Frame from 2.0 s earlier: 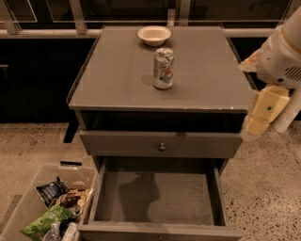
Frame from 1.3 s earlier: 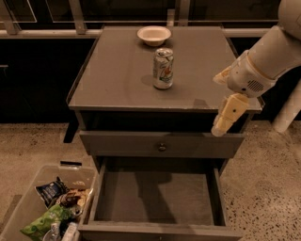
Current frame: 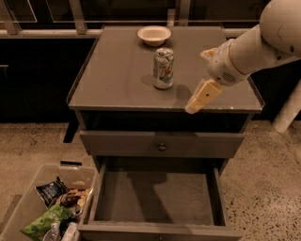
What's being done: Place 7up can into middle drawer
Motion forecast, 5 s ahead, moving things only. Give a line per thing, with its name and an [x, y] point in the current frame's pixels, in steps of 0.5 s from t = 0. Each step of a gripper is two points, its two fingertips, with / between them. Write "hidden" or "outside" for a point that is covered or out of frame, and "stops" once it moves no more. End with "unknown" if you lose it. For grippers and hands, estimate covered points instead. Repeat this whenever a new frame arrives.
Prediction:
robot gripper: [189, 111]/[201, 54] [185, 108]/[200, 59] [171, 89]/[190, 46] [157, 72]/[178, 30] [150, 68]/[170, 23] [143, 68]/[162, 22] [141, 72]/[159, 28] [142, 74]/[161, 32] [144, 78]/[165, 37] [145, 73]/[160, 41] [145, 68]/[156, 46]

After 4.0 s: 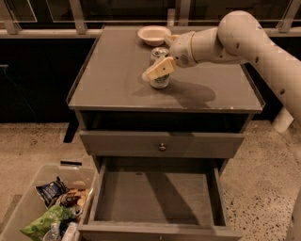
7up can: [160, 68] [160, 68] [160, 68] [160, 69] [163, 73] [167, 79] [168, 84] [169, 96] [173, 128] [187, 152] [193, 163]
robot gripper: [144, 78]/[165, 37] [145, 73]/[160, 41] [145, 68]/[156, 46] [147, 66]/[154, 50] [150, 70]/[157, 53] [155, 78]/[162, 59] [157, 84]/[163, 64] [156, 97]/[163, 75] [159, 130]/[166, 104] [172, 157]/[180, 131] [178, 168]/[188, 144]

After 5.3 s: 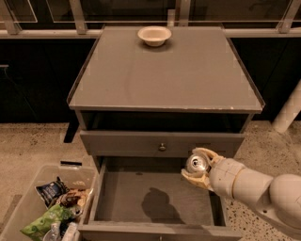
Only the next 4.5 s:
7up can: [197, 168] [198, 176] [198, 185] [197, 194] [194, 203] [191, 202] [188, 201] [188, 201] [189, 199] [190, 198]
robot gripper: [182, 172]/[193, 151] [184, 178]/[196, 160] [184, 186]/[197, 169] [184, 195]/[197, 179] [182, 203]/[196, 189] [179, 202]/[193, 190] [177, 200]/[191, 188] [177, 200]/[191, 188] [172, 208]/[198, 186] [167, 215]/[205, 184]

